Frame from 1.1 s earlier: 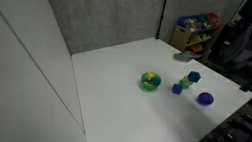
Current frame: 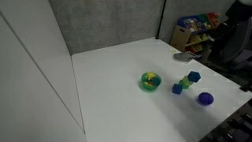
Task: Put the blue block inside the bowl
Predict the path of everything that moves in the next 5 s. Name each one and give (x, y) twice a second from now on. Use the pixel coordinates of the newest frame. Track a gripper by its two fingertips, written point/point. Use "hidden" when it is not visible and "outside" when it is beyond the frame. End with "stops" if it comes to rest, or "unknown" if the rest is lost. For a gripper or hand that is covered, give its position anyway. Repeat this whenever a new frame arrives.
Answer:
dark blue block: (194, 77) (194, 77) (194, 77) (194, 77) (194, 77) (194, 77) (194, 77) (194, 76) (191, 72) (179, 69) (168, 66)
gripper: (219, 40)/(210, 45) (212, 45)/(201, 47) (210, 54)/(197, 54) (209, 63)/(195, 62) (207, 71)/(193, 68) (205, 74)/(192, 71) (204, 76)/(191, 74) (201, 78)/(191, 76) (196, 72)/(188, 70) (185, 64)/(178, 64) (172, 63)/(165, 64)

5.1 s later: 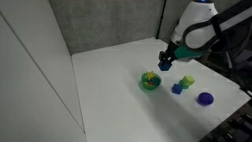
dark blue block: (165, 65) (155, 72) (152, 73) (151, 76) (150, 78) (150, 79) (149, 80) stops
gripper: (169, 64)/(162, 65) (158, 71)/(151, 72) (155, 72)/(149, 73) (155, 75)/(149, 76) (154, 76)/(148, 77) (154, 77)/(147, 78) (157, 74)/(147, 76) (164, 63)/(154, 65) (184, 56)/(174, 59) (208, 49)/(198, 53) (225, 43)/(214, 47)

